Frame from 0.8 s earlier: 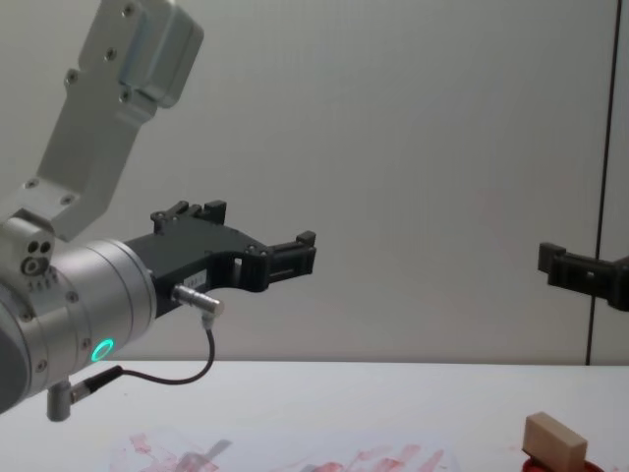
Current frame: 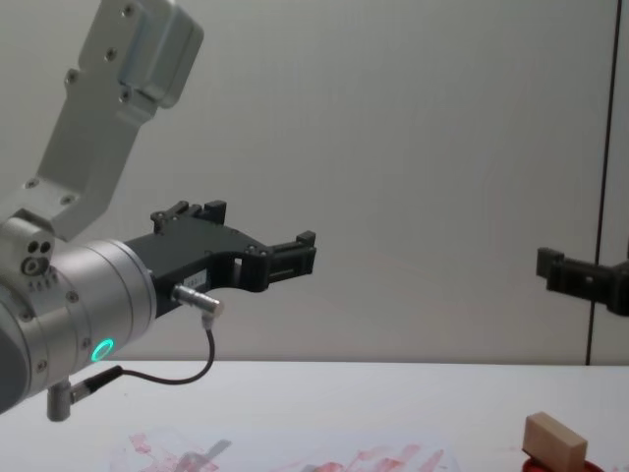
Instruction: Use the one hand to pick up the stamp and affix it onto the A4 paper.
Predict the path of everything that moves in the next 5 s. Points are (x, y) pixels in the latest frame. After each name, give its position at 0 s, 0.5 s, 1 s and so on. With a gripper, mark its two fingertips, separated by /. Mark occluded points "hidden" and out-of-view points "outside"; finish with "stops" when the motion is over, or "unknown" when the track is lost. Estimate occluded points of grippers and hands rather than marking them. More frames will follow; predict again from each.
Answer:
wooden block stamp: (554, 444) (554, 444) (554, 444) (554, 444) (554, 444) (549, 433) (495, 425) (429, 420) (404, 457) (390, 470) (392, 470)
right gripper: (544, 261)/(627, 238) (542, 332)/(624, 306) (537, 397)/(617, 368) (521, 438)/(599, 408) (532, 446)/(581, 427) (541, 430)/(569, 420) (491, 421)/(515, 411) (426, 415)/(449, 403) (401, 456)/(424, 450) (386, 470)/(409, 470) (387, 469)/(411, 461)

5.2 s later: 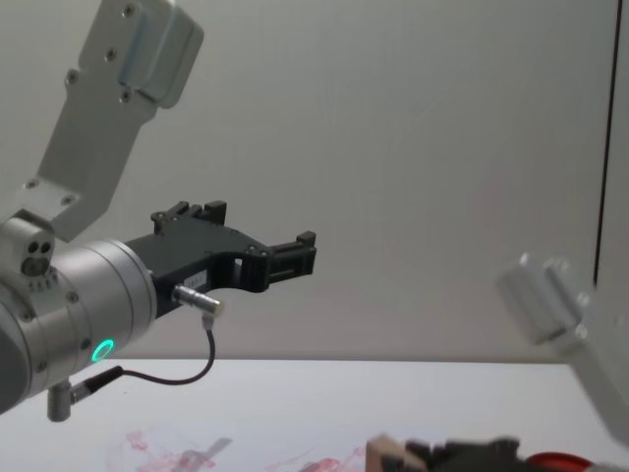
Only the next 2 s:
wooden block stamp: (395, 470) (448, 389) (506, 382) (539, 411) (550, 428)
right gripper: (389, 467)/(414, 454) (444, 383)/(468, 373) (503, 375)/(526, 366) (535, 406)/(559, 397) (545, 423)/(569, 413)

